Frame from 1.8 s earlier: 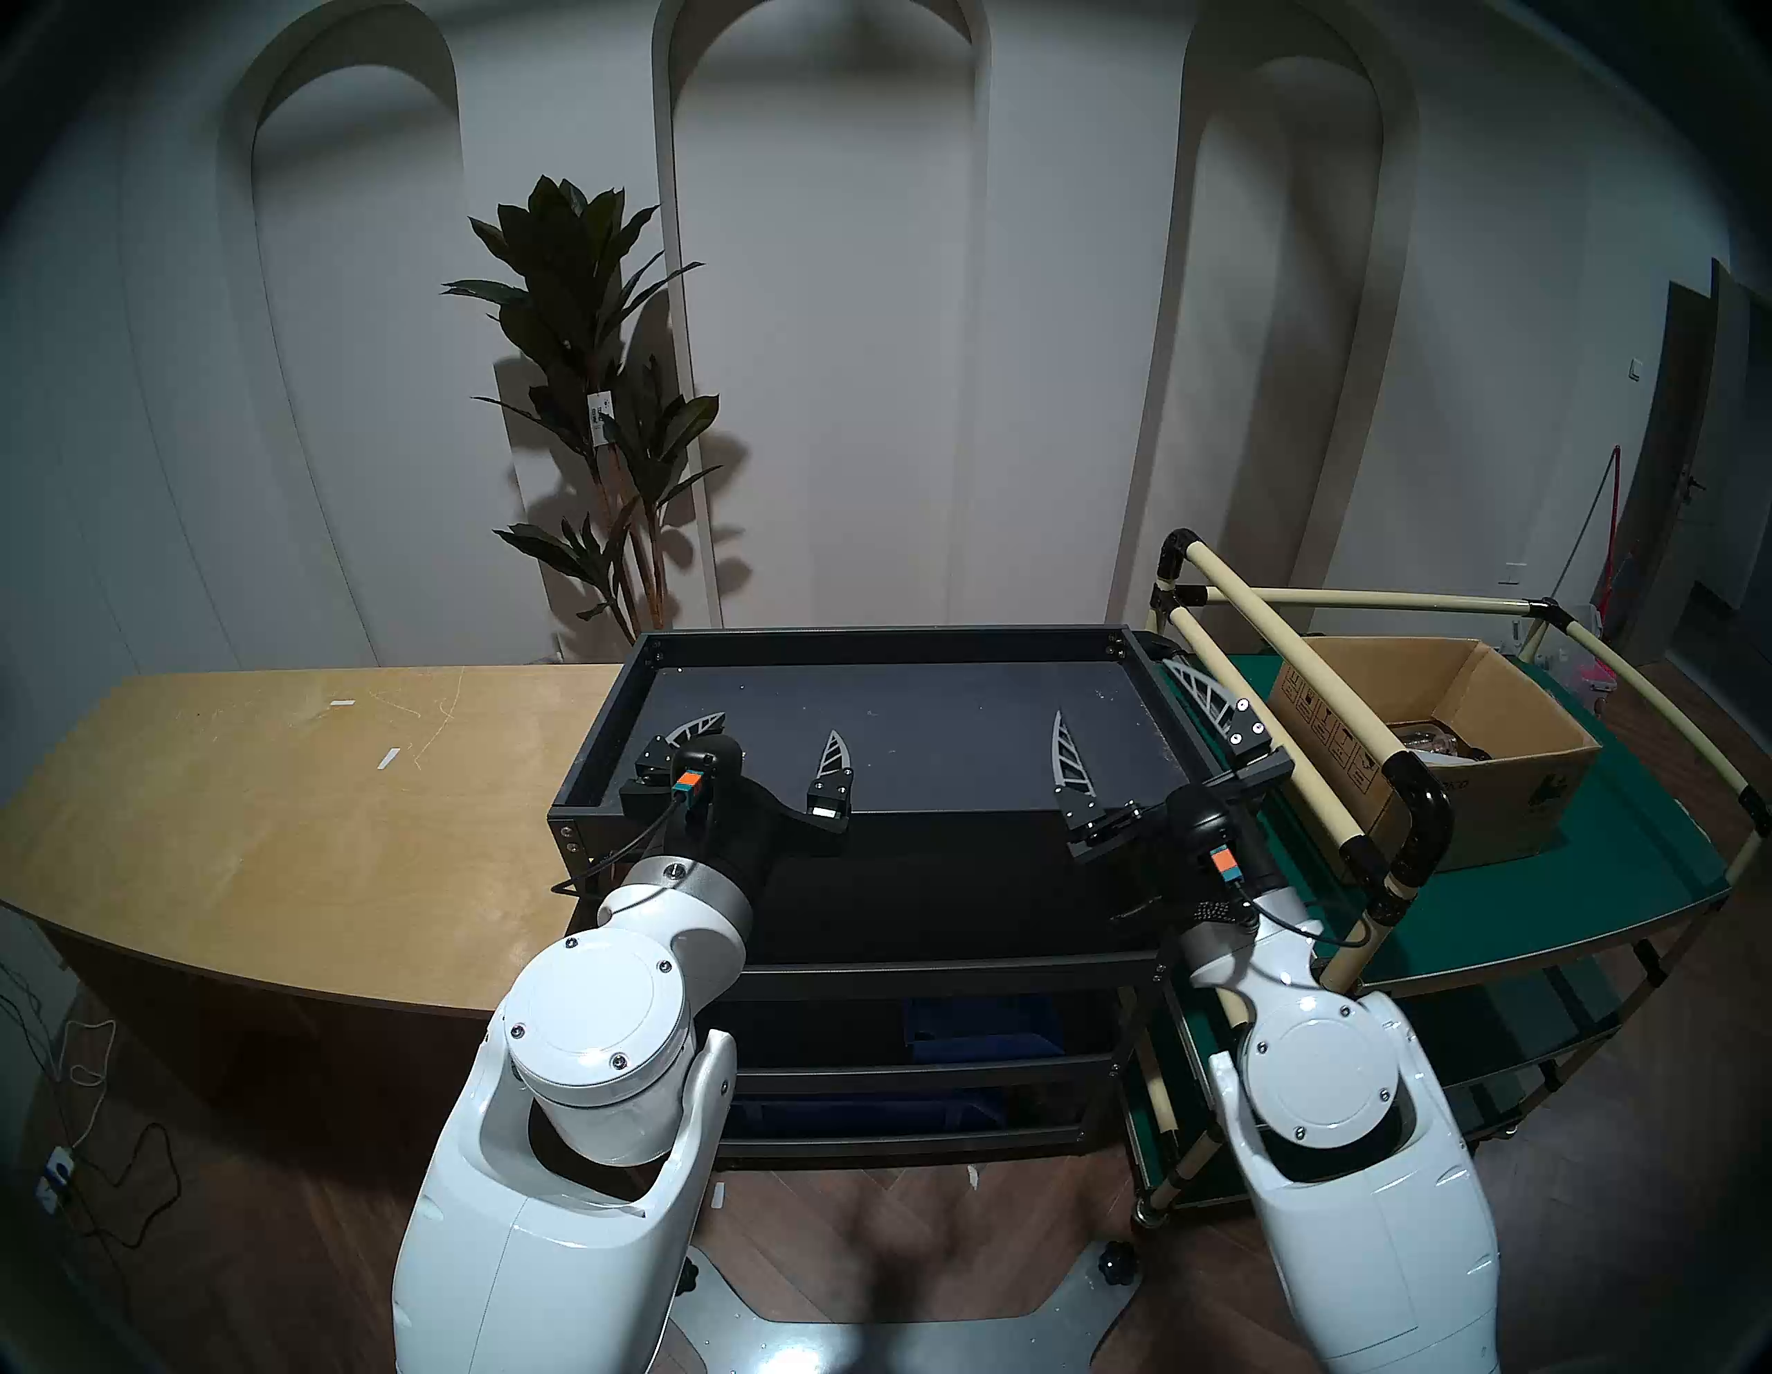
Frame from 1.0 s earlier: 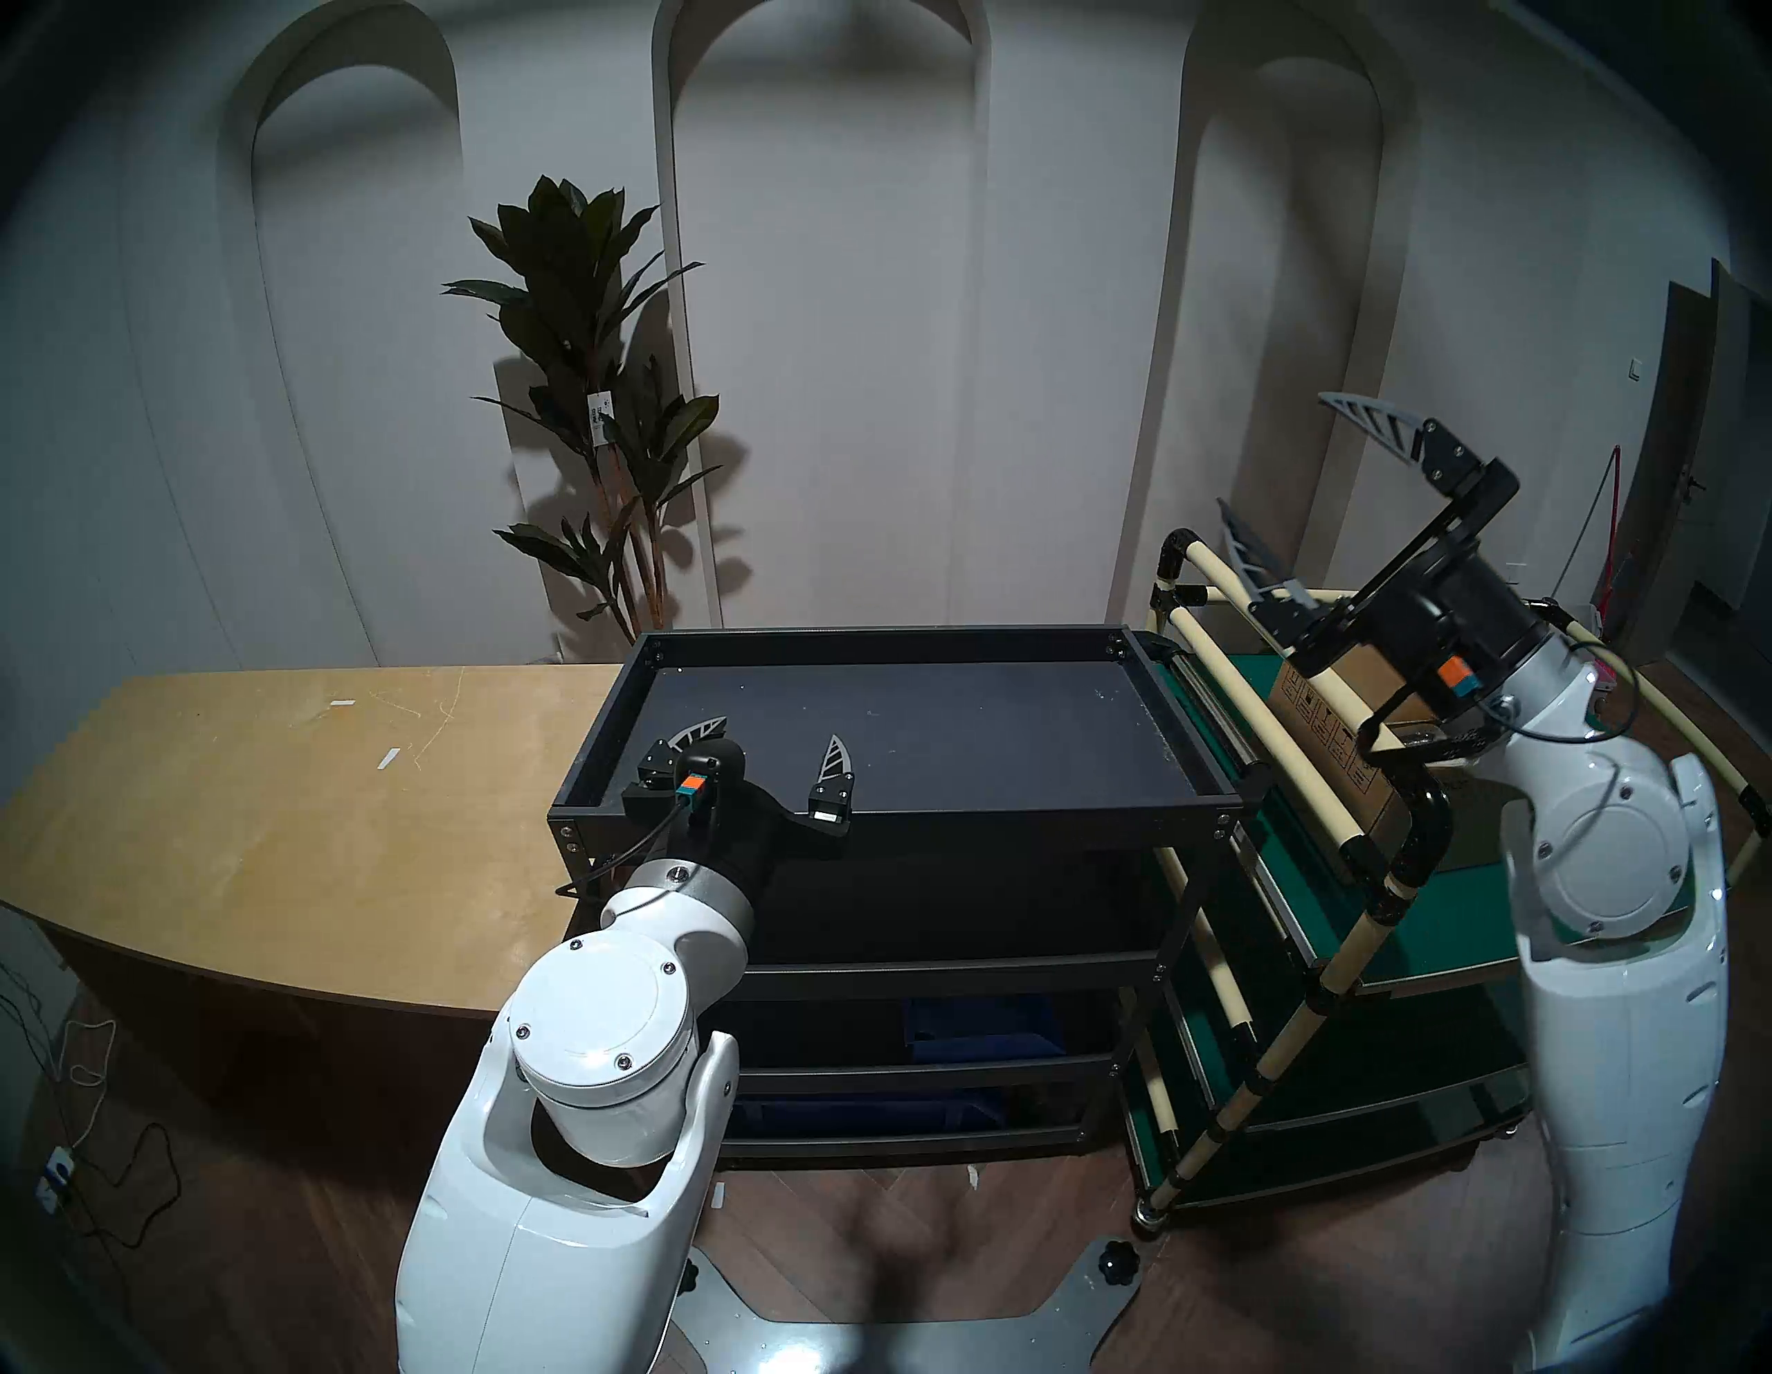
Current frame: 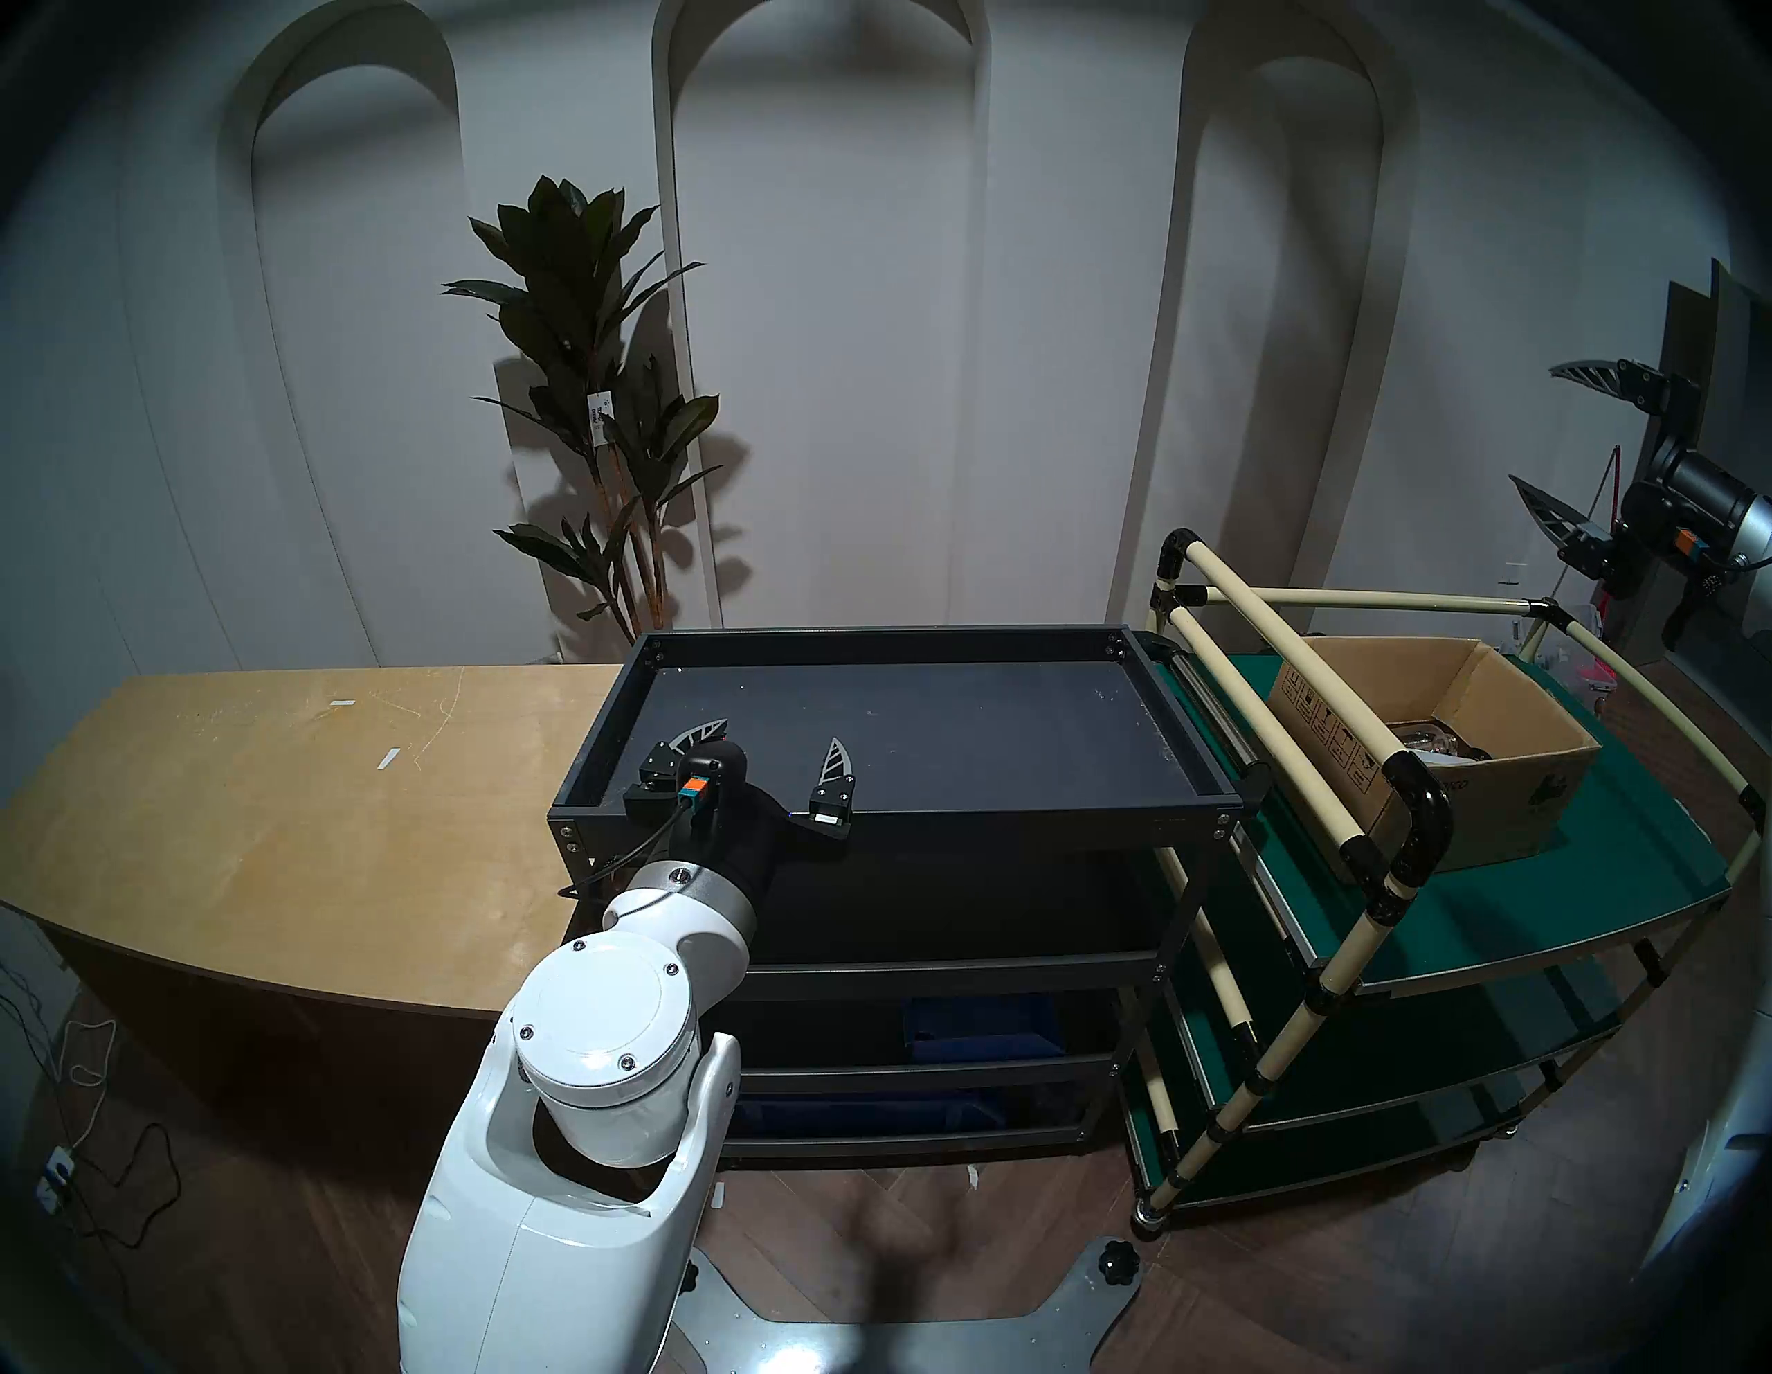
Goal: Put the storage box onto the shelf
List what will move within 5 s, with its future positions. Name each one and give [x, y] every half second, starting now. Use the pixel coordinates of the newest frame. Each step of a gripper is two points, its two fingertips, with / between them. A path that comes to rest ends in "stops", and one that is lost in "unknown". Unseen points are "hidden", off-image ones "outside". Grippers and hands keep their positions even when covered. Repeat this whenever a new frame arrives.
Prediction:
open cardboard box: [1431, 745] [1431, 745] [1431, 745] [1431, 745] [1431, 745] [1431, 745] [1431, 745] [1431, 748] [1431, 750] [1474, 762] [1484, 745]
robot's right gripper: [1537, 370]/[1510, 473] [1579, 540]/[1573, 634] [1597, 672]/[1607, 757] [1551, 640]/[1555, 724] [1543, 690]/[1549, 767] [1522, 696]/[1536, 771] [1471, 701]/[1491, 773] [1458, 742]/[1483, 810] [1468, 790]/[1496, 856] [1494, 793]/[1521, 858] [1516, 799]/[1523, 816]

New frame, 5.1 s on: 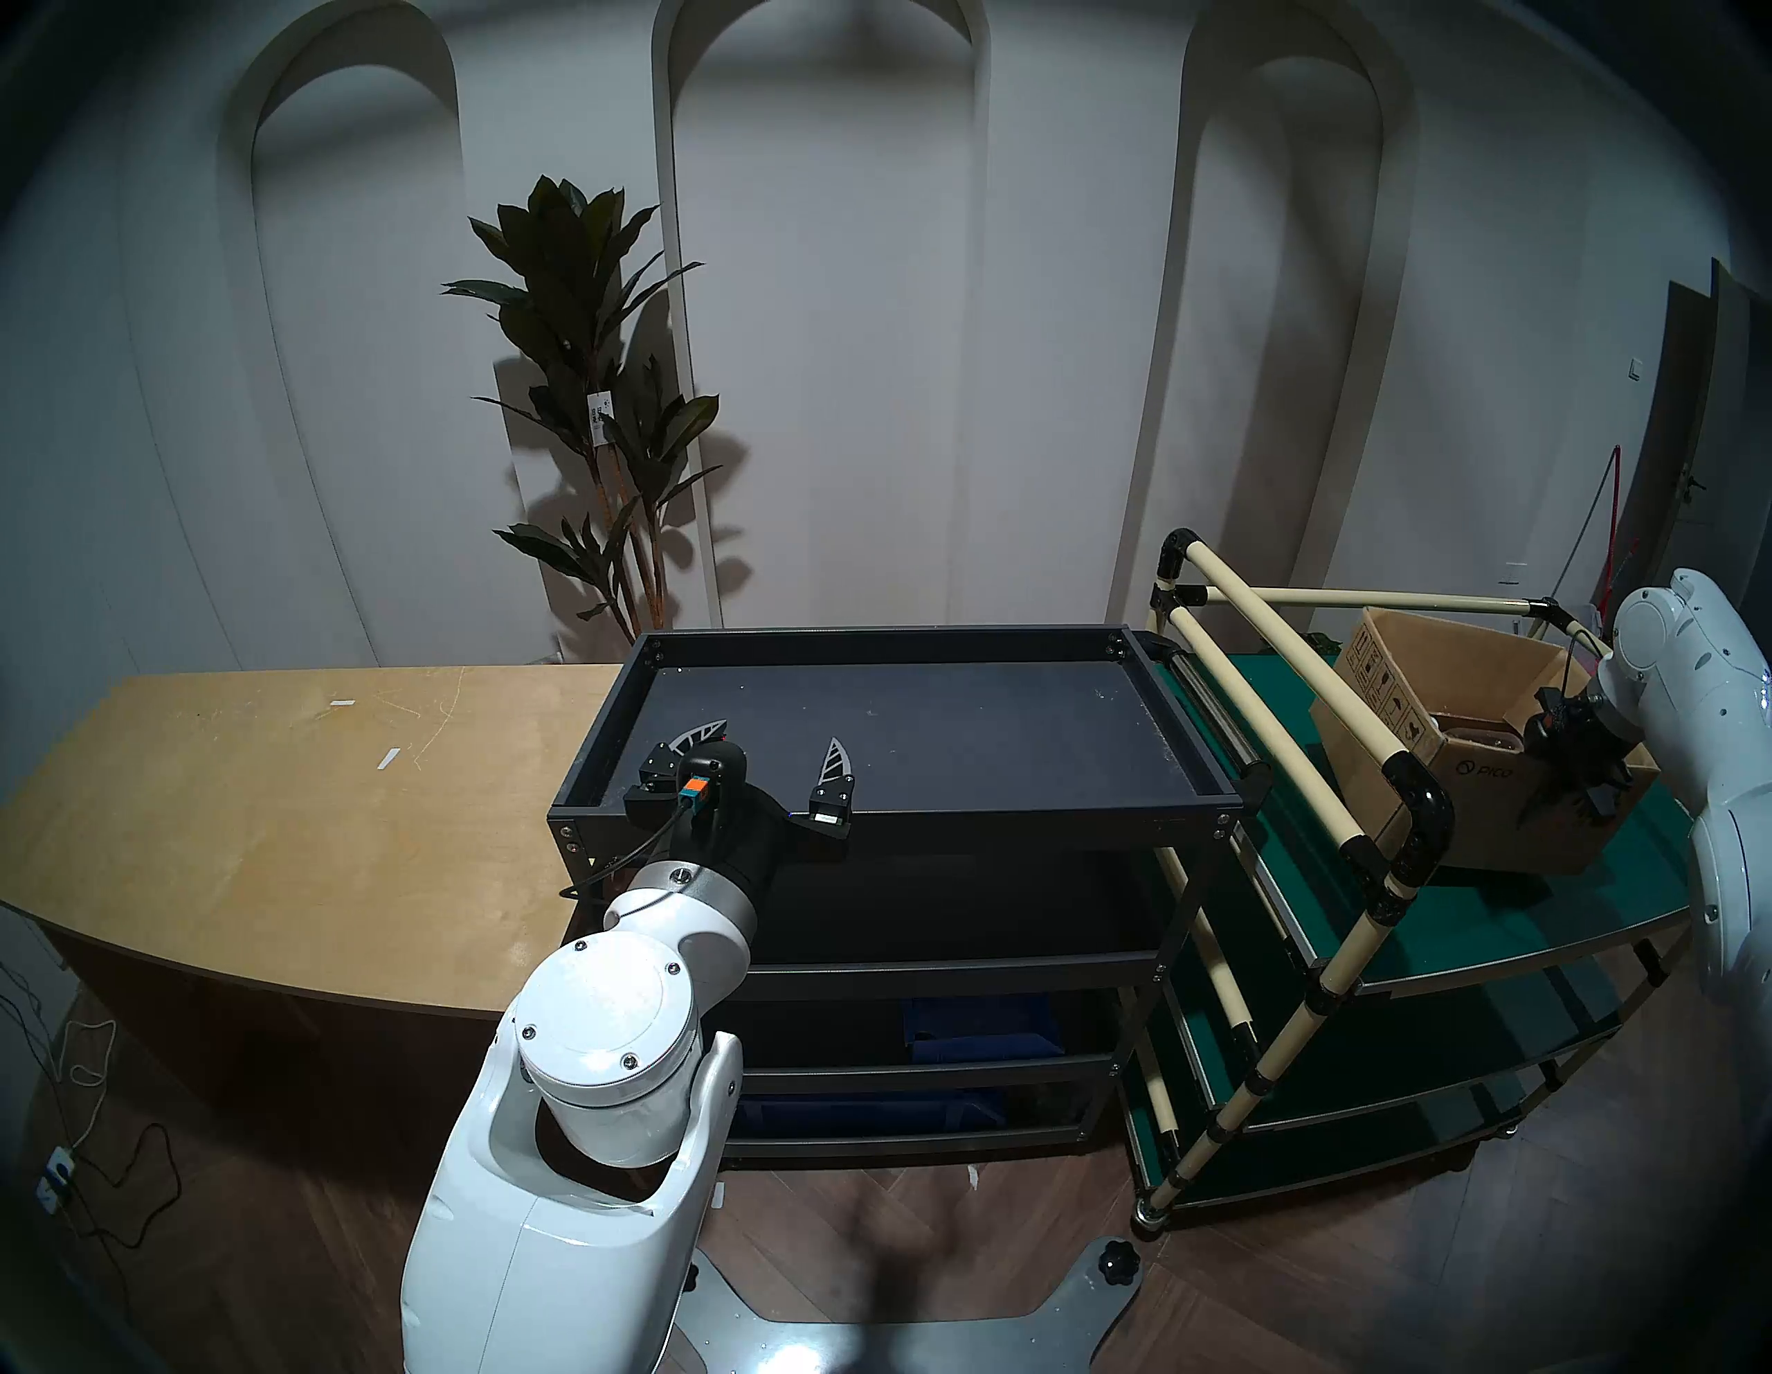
open cardboard box: [1484, 740] [1498, 656] [1523, 584] [1495, 507] [1424, 452] [1295, 410] [1186, 349] [1124, 324] [1166, 385] [1113, 357] [1080, 400]
robot's right gripper: [1513, 789]/[1520, 806] [1520, 704]/[1526, 722] [1561, 637]/[1566, 656] [1547, 568]/[1552, 587] [1454, 507]/[1460, 526] [1327, 468]/[1335, 486] [1230, 406]/[1238, 424] [1167, 397]/[1173, 414] [1166, 424]/[1167, 438] [1116, 399]/[1118, 414] [1071, 437]/[1074, 451]

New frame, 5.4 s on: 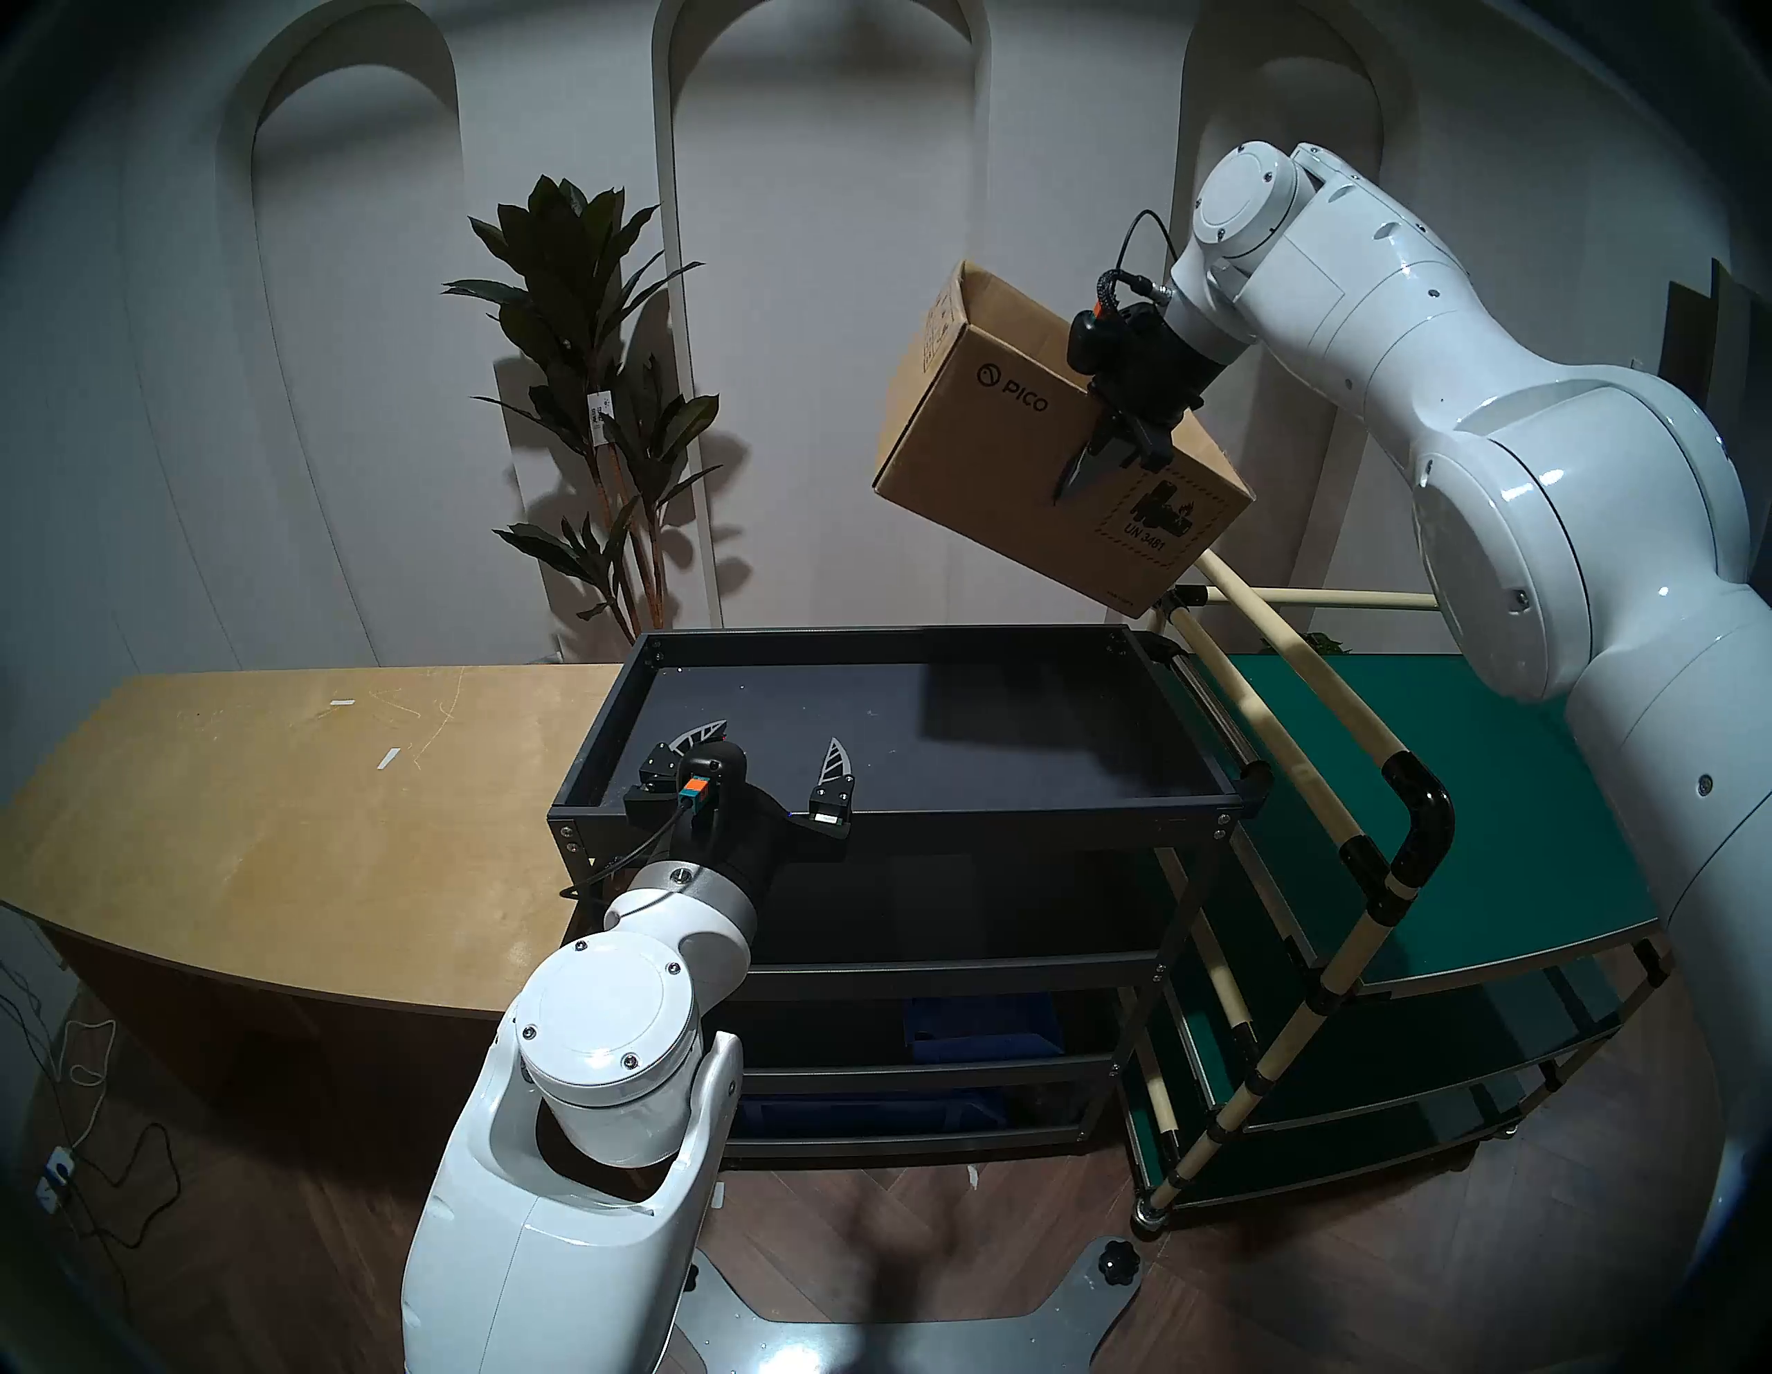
open cardboard box: [1052, 438] [1038, 509] [1028, 546] [1017, 556] [1021, 566] [997, 577] [975, 588] [966, 600] [954, 613] [937, 632] [908, 655]
robot's right gripper: [1051, 477]/[1054, 490] [1036, 542]/[1040, 555] [1023, 579]/[1028, 591] [1017, 589]/[1023, 601] [1023, 598]/[1029, 610] [1001, 611]/[1007, 623] [979, 623]/[986, 635] [967, 640]/[973, 652] [952, 656]/[957, 666] [934, 679]/[939, 689] [907, 718]/[912, 727]

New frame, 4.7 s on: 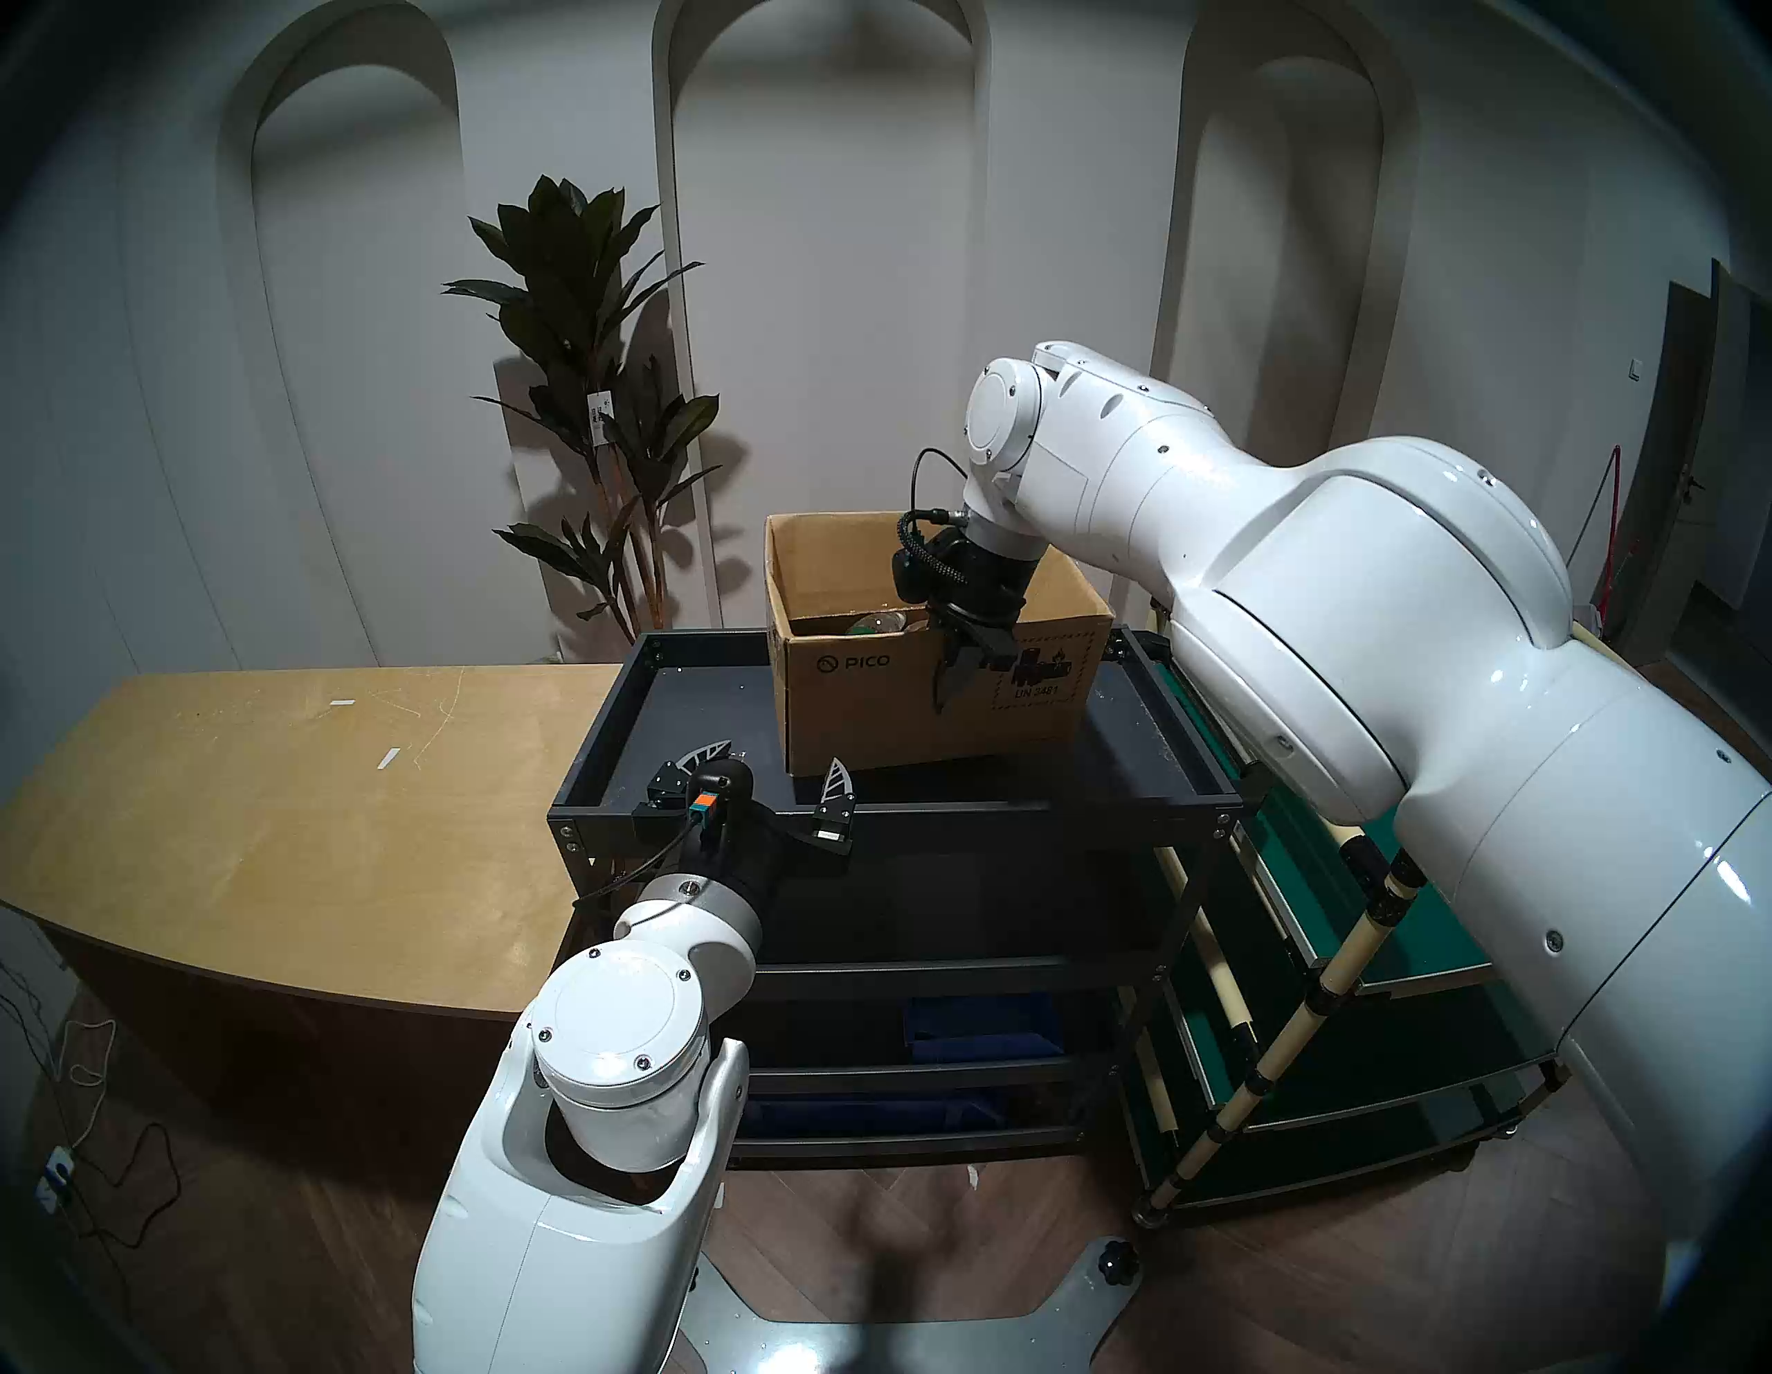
open cardboard box: [930, 640] [897, 662] [867, 670] [825, 690] stops
robot's right gripper: [927, 689]/[932, 699] [897, 729]/[902, 739] [869, 744]/[874, 754] [818, 746]/[842, 797] [821, 709]/[845, 765] [881, 568]/[901, 627] [936, 403]/[949, 466] [1065, 395]/[1060, 449] [1150, 402]/[1135, 448] [1186, 363]/[1166, 409] [1147, 352]/[1127, 401]

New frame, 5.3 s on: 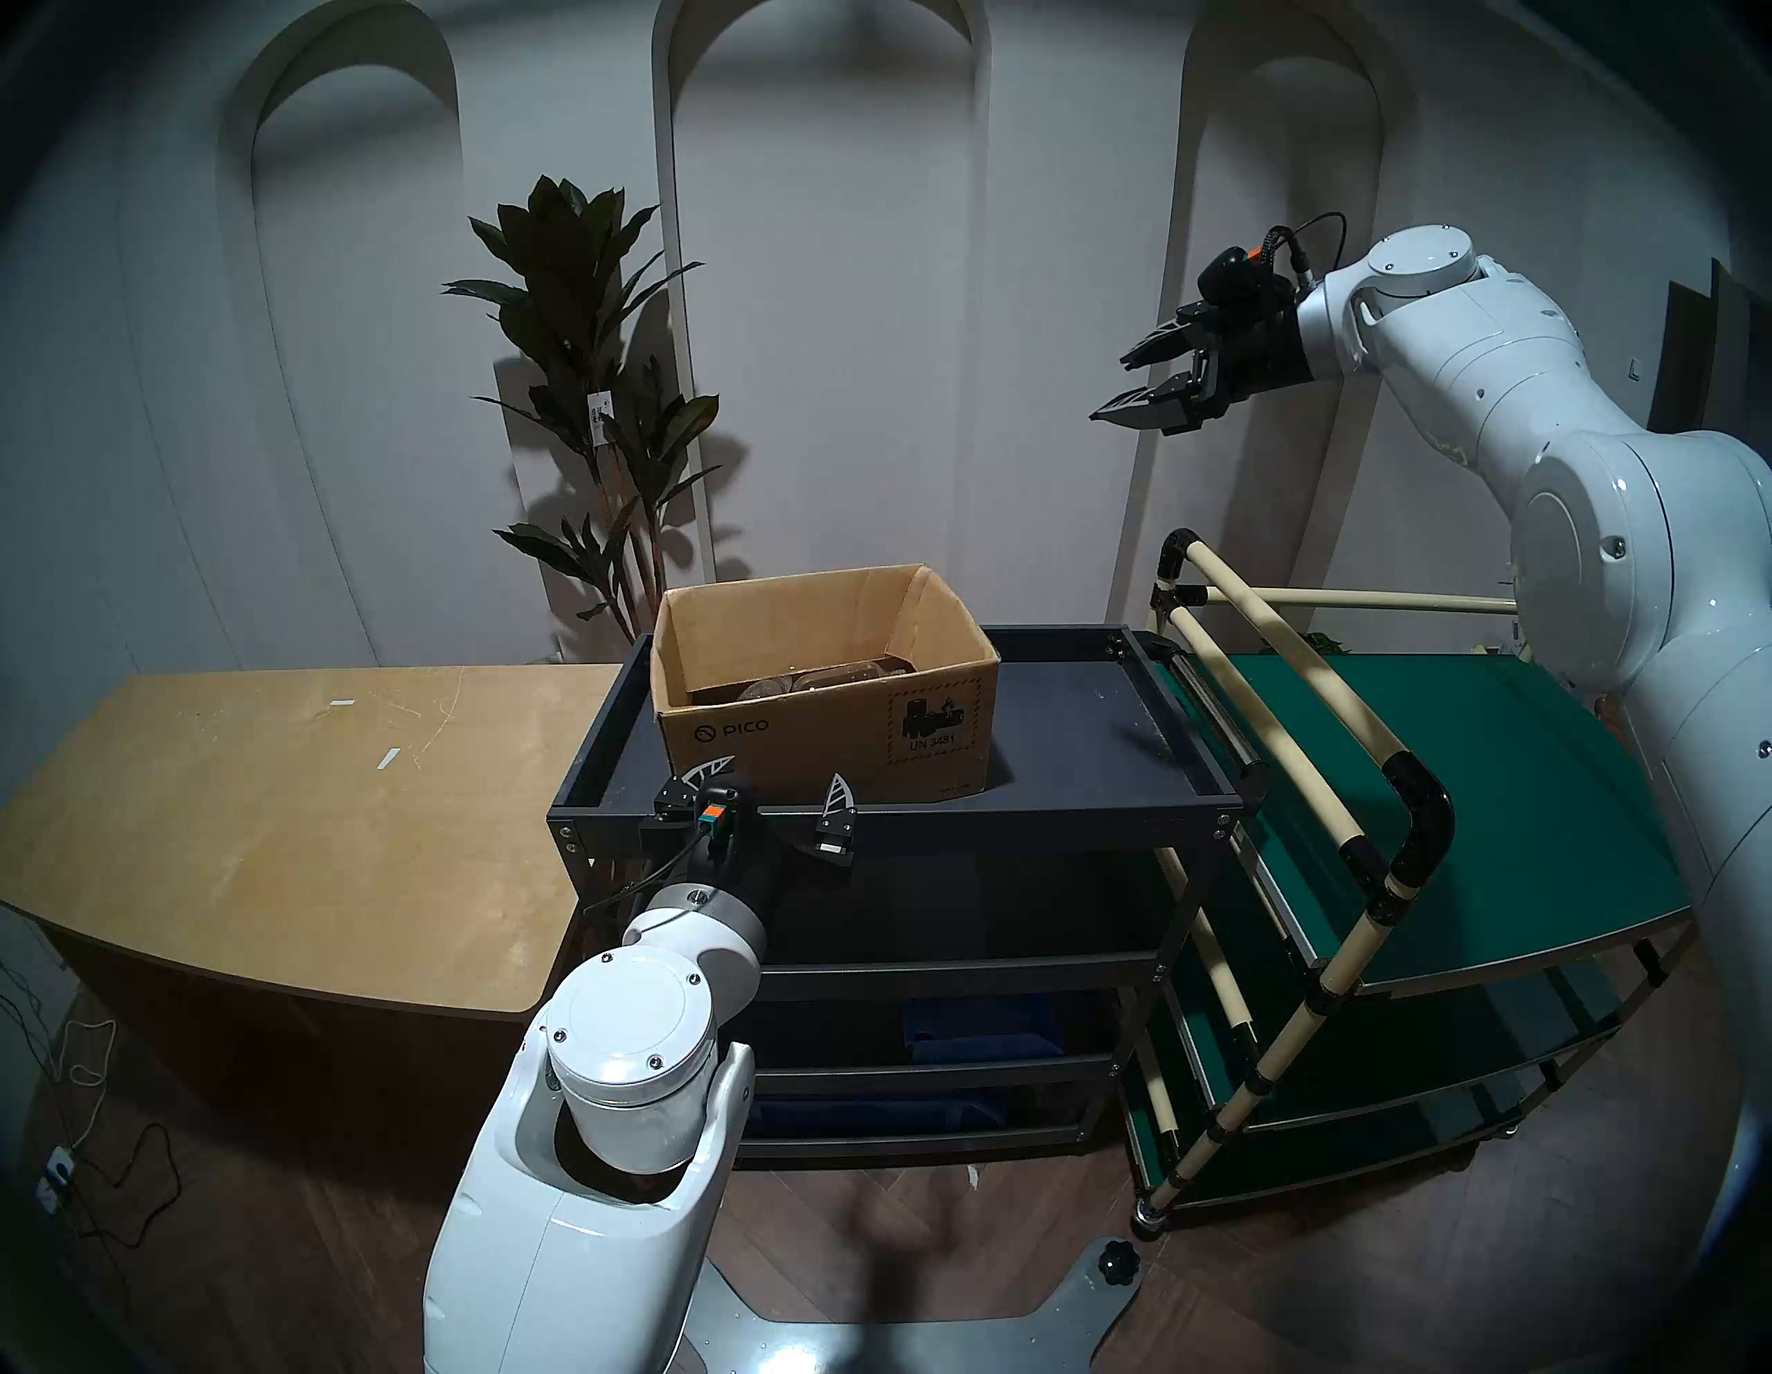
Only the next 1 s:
robot's right gripper: [1110, 362]/[1091, 414] [1059, 384]/[1041, 438] [1091, 418]/[1068, 470]

